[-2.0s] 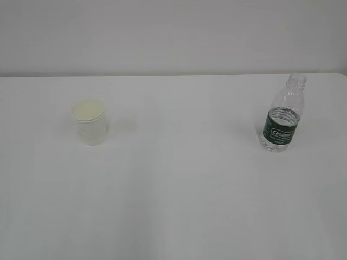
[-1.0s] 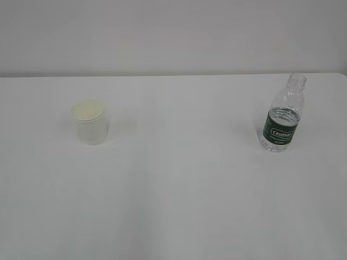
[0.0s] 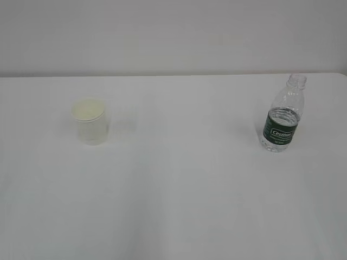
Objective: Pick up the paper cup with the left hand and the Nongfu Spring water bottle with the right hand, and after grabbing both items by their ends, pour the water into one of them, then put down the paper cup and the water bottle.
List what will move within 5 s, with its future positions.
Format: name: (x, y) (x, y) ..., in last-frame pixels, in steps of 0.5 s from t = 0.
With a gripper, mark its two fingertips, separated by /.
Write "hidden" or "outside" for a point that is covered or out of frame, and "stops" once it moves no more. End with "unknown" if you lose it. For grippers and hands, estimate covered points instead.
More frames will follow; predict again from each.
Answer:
robot's left gripper: outside outside outside outside outside/(3, 43) (23, 87)/(44, 87) (38, 141)/(56, 143) (43, 166)/(67, 169) (48, 152)/(73, 154) (50, 148)/(75, 150) (50, 148)/(75, 149)
robot's right gripper: outside outside outside outside outside outside (324, 143)/outside (302, 169)/(326, 168) (287, 153)/(317, 152) (277, 137)/(308, 135) (268, 128)/(297, 126)

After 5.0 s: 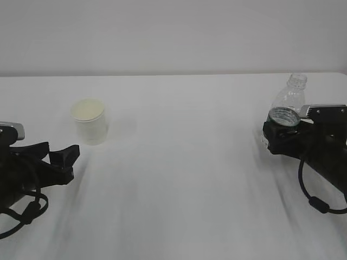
clear water bottle with green label: (283, 115) (283, 115) (284, 115) (286, 114) (284, 118) (298, 106) (311, 104) (315, 103) stops
robot's left gripper: (50, 148)/(75, 149) (50, 148)/(75, 149) (50, 147)/(75, 149) (50, 147)/(75, 149) (50, 147)/(75, 149) (50, 147)/(74, 149) (46, 146)/(78, 148) (61, 134)/(93, 136) (73, 140)/(102, 142) (80, 133)/(109, 135) (76, 129)/(104, 129)
robot's right gripper: (268, 129)/(297, 127) (265, 125)/(293, 123) (264, 122)/(291, 120) (265, 122)/(283, 121) (264, 126)/(281, 124) (275, 115)/(294, 112) (288, 114)/(309, 110) stops

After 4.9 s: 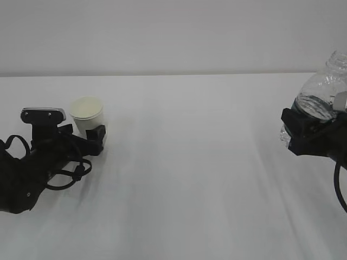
white paper cup: (89, 120) (90, 120) (90, 120) (91, 119) (92, 118) (97, 116) (117, 116) (136, 135) (156, 148) (177, 145) (201, 152)
clear water bottle with green label: (314, 103) (314, 103) (314, 103) (314, 103) (314, 103) (314, 103) (314, 104) (312, 105) (312, 106) (318, 106) (321, 110)
robot's left gripper: (74, 130)/(102, 130) (80, 126)/(107, 127) (83, 125)/(108, 126) (81, 119)/(106, 120) (84, 120)/(104, 120) (92, 120)/(109, 122) (123, 113)/(138, 120) (149, 137)/(159, 147) (163, 148)/(172, 161) (183, 142)/(190, 155) (210, 152)/(216, 167)
robot's right gripper: (286, 115)/(307, 111) (286, 115)/(307, 111) (286, 115)/(307, 111) (286, 115)/(307, 111) (286, 115)/(307, 111) (286, 115)/(307, 111) (286, 115)/(307, 111) (285, 115)/(305, 111) (282, 115)/(302, 109) (292, 111)/(314, 104) (293, 126)/(314, 119)

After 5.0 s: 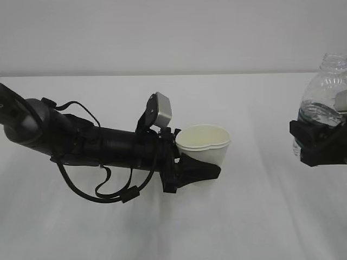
white paper cup: (203, 154) (206, 156) (216, 155) (231, 162) (245, 169) (246, 167) (248, 169) (255, 175) (256, 178) (256, 181) (256, 183)
clear water bottle with green label: (322, 111) (334, 101) (332, 113) (329, 118) (325, 124) (324, 126) (324, 127) (325, 131) (325, 133) (325, 135) (324, 137)
robot's left gripper: (211, 153)/(217, 169) (214, 156)/(221, 172) (223, 154)/(231, 171) (234, 153)/(241, 171) (252, 167)/(260, 187) (253, 165)/(261, 185) (254, 166)/(263, 186) (263, 173)/(271, 194) (261, 174)/(270, 194) (262, 183)/(270, 204) (263, 183)/(272, 204)
robot's right gripper: (293, 128)/(314, 120) (310, 119)/(332, 110) (310, 132)/(331, 120) (311, 143)/(329, 127) (311, 146)/(326, 127) (312, 148)/(324, 126) (313, 147)/(323, 124) (316, 150)/(324, 126) (317, 150)/(323, 125) stops

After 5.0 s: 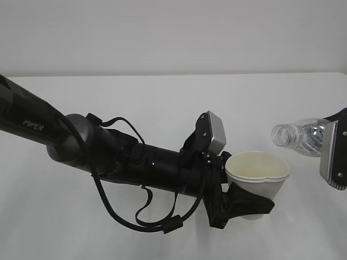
white paper cup: (256, 184) (258, 188) (258, 190) (258, 190) (258, 190) (262, 194) (268, 198) (271, 193) stops
robot's left gripper: (263, 183)/(272, 204) (266, 188)/(273, 210) (266, 188)/(273, 211) (266, 188)/(273, 211) (266, 188)/(273, 211) (271, 193)/(278, 216) (275, 197)/(283, 220) (279, 191)/(287, 214) stops
robot's right gripper: (319, 150)/(321, 125) (318, 148)/(319, 123) (317, 146)/(317, 121) (314, 142)/(313, 117) (313, 140)/(311, 115) (313, 140)/(311, 115) (312, 138)/(310, 114) stops

